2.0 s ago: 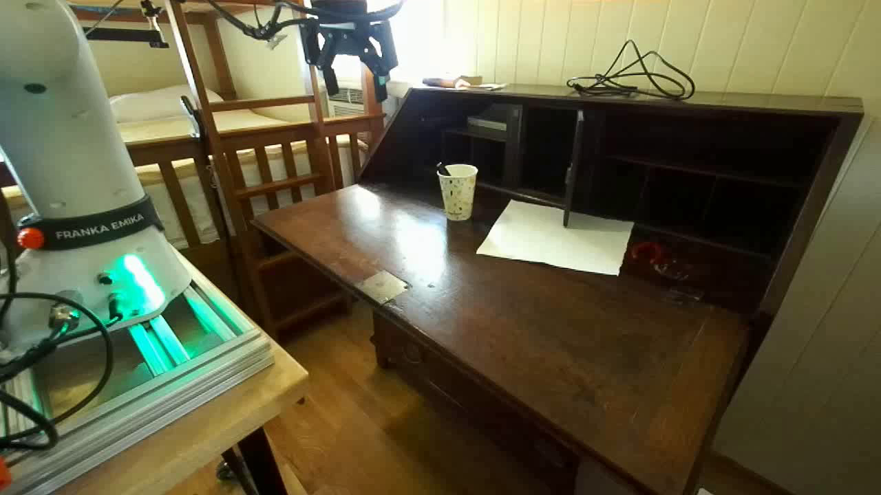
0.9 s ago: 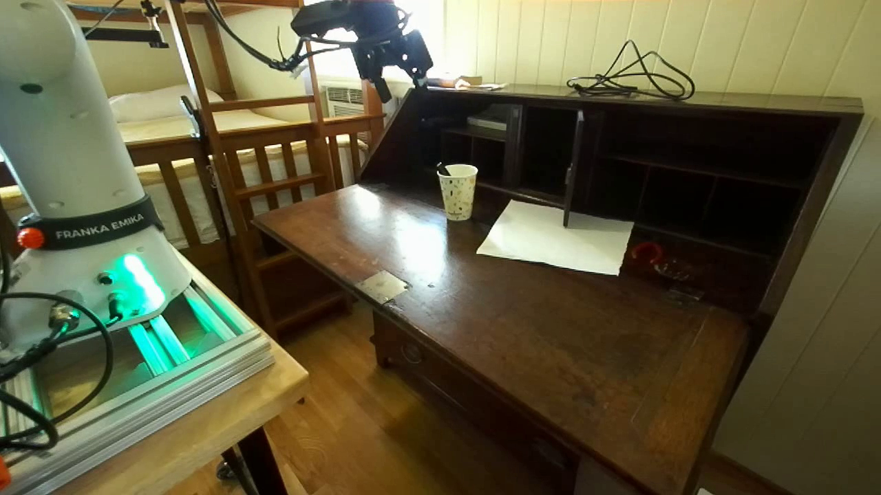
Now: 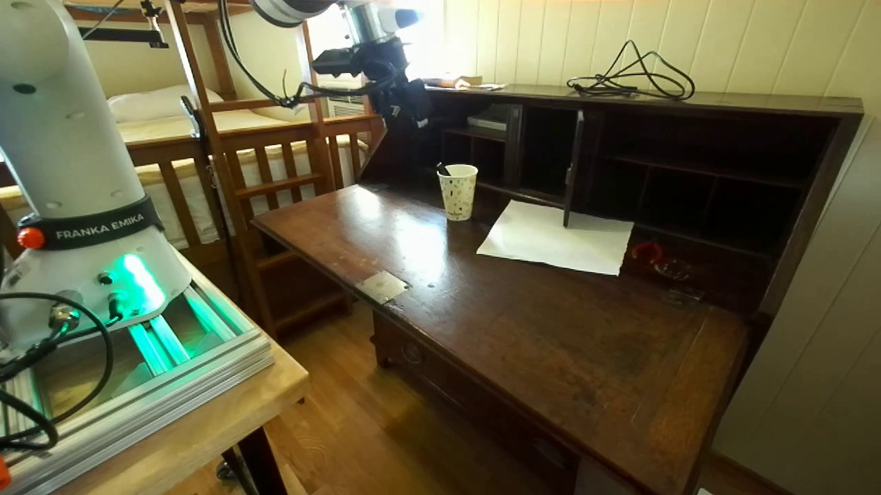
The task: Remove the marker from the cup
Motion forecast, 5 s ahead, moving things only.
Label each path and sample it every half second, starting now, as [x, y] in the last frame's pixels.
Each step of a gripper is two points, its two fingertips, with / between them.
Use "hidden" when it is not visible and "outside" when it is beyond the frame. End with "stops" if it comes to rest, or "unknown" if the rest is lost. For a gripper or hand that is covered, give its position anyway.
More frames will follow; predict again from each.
black and grey marker: [452, 187] [452, 187] [452, 187] [454, 188] [457, 188] [457, 188] [457, 187] [453, 177] [448, 166] [442, 150] [442, 106]
gripper: [423, 139]/[397, 134] [445, 153]/[424, 147] [456, 162]/[437, 157] [452, 170]/[435, 165] [448, 173]/[439, 170] [450, 170]/[437, 166] [452, 170]/[443, 167] [452, 168]/[448, 167] [451, 161]/[447, 160] [434, 127]/[430, 127] [430, 79]/[425, 80]

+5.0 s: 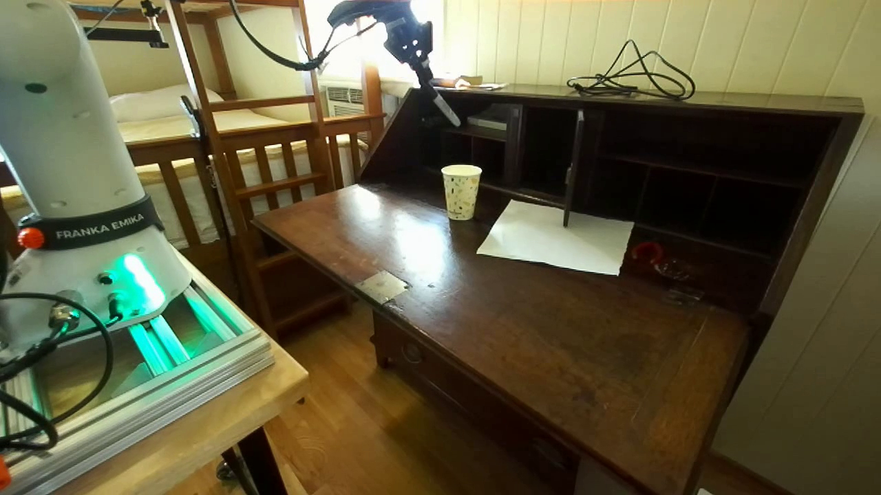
black and grey marker: [442, 106] [452, 51] [456, 33] [450, 19] [432, 34] [456, 27] [469, 37] [475, 54] [484, 67] [479, 83] [479, 83]
gripper: [430, 79]/[425, 80] [439, 26]/[433, 28] [442, 12]/[436, 15] [440, 1]/[434, 4] [429, 20]/[424, 23] [454, 14]/[449, 16] [470, 23]/[465, 25] [476, 42]/[470, 44] [486, 54]/[481, 55] [487, 59]/[475, 62] [494, 34]/[465, 42]

